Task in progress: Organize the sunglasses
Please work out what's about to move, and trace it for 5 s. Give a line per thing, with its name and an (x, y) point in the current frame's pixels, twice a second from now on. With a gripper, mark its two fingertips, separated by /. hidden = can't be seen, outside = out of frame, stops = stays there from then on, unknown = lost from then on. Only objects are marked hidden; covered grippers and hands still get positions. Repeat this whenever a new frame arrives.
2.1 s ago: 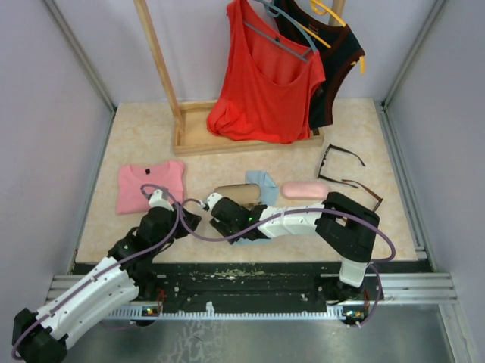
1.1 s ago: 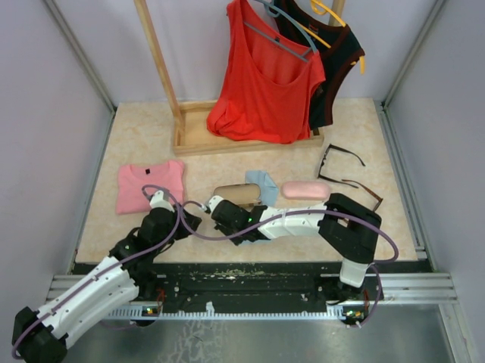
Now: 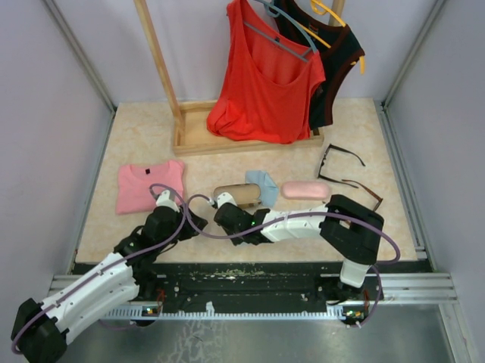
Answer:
light blue folded cleaning cloth: (255, 236) (255, 236) (255, 236) (255, 236) (255, 236) (255, 236) (255, 236) (255, 236) (256, 236) (256, 235) (250, 227)
robot's left gripper: (197, 224)/(206, 221) (203, 225)/(213, 222) (217, 231)/(225, 230) (230, 232)/(239, 230) (231, 234)/(240, 231) (233, 234)/(238, 232) (235, 233)/(235, 233) (236, 233)/(236, 233) (236, 233)/(236, 233) (235, 233)/(235, 233) (233, 227)/(233, 227)
robot's right gripper: (233, 235)/(234, 234) (244, 243)/(244, 243) (262, 216)/(268, 215) (272, 219)/(278, 218) (275, 217)/(281, 216) (275, 217)/(281, 215) (274, 220)/(282, 219) (267, 222)/(275, 221) (269, 221)/(271, 221) (270, 221)/(271, 221) (266, 217)/(267, 217)

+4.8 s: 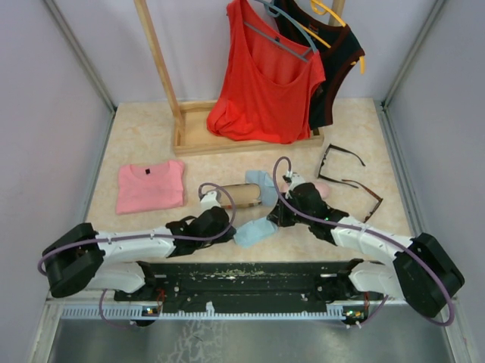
light blue folded cleaning cloth: (255, 231) (242, 218) (238, 214) (234, 210) (230, 206) (230, 206) (230, 206) (230, 206) (230, 203) (231, 201) (235, 195)
robot's left gripper: (234, 230)/(234, 230) (223, 215)/(223, 215) (212, 195)/(212, 195) (214, 193)/(214, 193) (213, 196)/(213, 196) (213, 196)/(213, 196) (213, 196)/(213, 196) (213, 196)/(213, 196) (214, 195)/(214, 195) (216, 194)/(216, 194) (220, 187)/(220, 187)
robot's right gripper: (268, 217)/(268, 217) (260, 208)/(260, 208) (250, 193)/(250, 193) (250, 193)/(256, 192) (249, 204)/(257, 203) (244, 205)/(254, 206) (244, 206)/(251, 206) (246, 205)/(248, 206) (245, 204)/(246, 204) (245, 193)/(245, 193) (253, 193)/(253, 193)

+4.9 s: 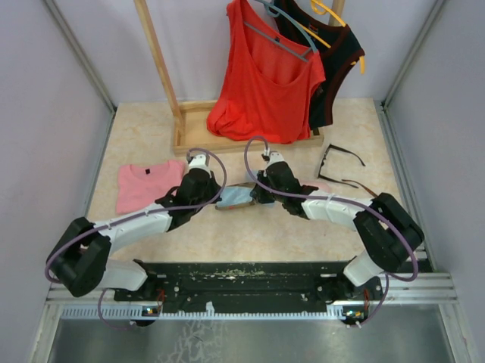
robot's left gripper: (220, 188)/(220, 188) (221, 185)/(221, 185) (221, 186)/(221, 186) (219, 190)/(219, 190) (218, 190)/(218, 190) (218, 191)/(218, 191) (216, 193)/(219, 192) (215, 192)/(220, 192) (213, 192)/(220, 192) (212, 192)/(220, 191) (203, 188)/(215, 186)
robot's right gripper: (251, 193)/(252, 193) (254, 190)/(254, 190) (254, 189)/(254, 189) (253, 191)/(254, 191) (252, 190)/(253, 190) (253, 188)/(253, 188) (253, 189)/(253, 189) (252, 189)/(255, 189) (251, 184)/(257, 183) (255, 183)/(263, 181) (261, 184)/(269, 182)

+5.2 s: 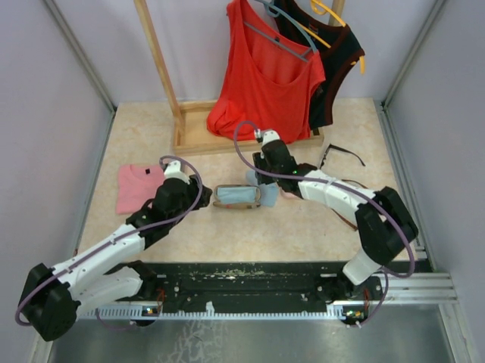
robot's left gripper: (198, 192)/(210, 190) (189, 203)/(201, 201) (187, 204)/(200, 202) (186, 204)/(199, 201) (185, 204)/(198, 201) (186, 205)/(200, 202) (194, 203)/(207, 202) (191, 203)/(204, 201) (189, 203)/(202, 201) stops
robot's right gripper: (257, 175)/(264, 172) (255, 181)/(260, 179) (255, 187)/(260, 185) (254, 203)/(259, 201) (265, 193)/(272, 191) (332, 173)/(341, 176) (366, 179)/(379, 188) (354, 187)/(366, 193) (326, 195)/(338, 198) (325, 204)/(338, 206) (327, 207)/(335, 208)

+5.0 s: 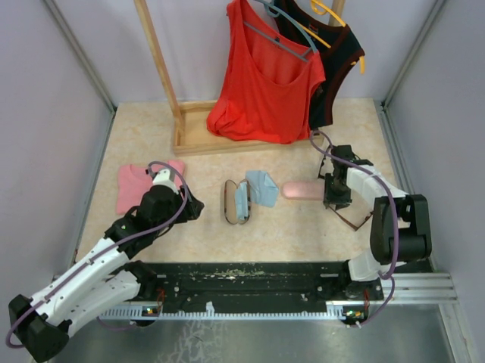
brown sunglasses: (354, 205) (352, 204) (346, 201) (341, 198) (301, 208) (282, 215) (283, 219) stops
robot's left gripper: (188, 206)/(202, 204) (187, 206)/(201, 204) (187, 206)/(201, 204) (185, 205)/(200, 203) (173, 199)/(187, 196) (167, 201)/(182, 197) (167, 201)/(182, 197) (167, 201)/(182, 198) (167, 202)/(182, 198) (173, 202)/(188, 198) (176, 203)/(191, 200)
robot's right gripper: (327, 207)/(335, 208) (329, 209)/(331, 209) (331, 200)/(331, 200) (319, 184)/(320, 184) (265, 216)/(265, 215) (259, 229)/(259, 229) (266, 237)/(266, 237) (265, 244)/(267, 237) (257, 224)/(262, 215) (300, 214)/(310, 214) (300, 221)/(308, 222)

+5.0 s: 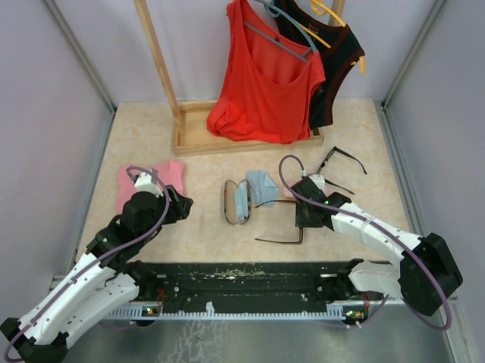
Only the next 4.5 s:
brown sunglasses: (283, 222) (283, 222) (284, 221) (286, 212) (276, 194) (279, 172) (278, 156) (277, 160) (275, 166) (270, 171)
robot's left gripper: (176, 203)/(191, 200) (176, 203)/(191, 200) (176, 203)/(191, 200) (176, 203)/(191, 200) (182, 195)/(197, 196) (199, 190)/(209, 194) (234, 197)/(245, 203) (239, 182)/(253, 187) (244, 172)/(259, 177) (248, 170)/(263, 175)
robot's right gripper: (300, 221)/(308, 222) (301, 221)/(307, 221) (302, 221)/(304, 221) (304, 211)/(305, 211) (294, 187)/(295, 186) (295, 169)/(296, 169) (294, 158)/(295, 158) (289, 162)/(291, 162) (283, 166)/(284, 166) (276, 171)/(277, 171)

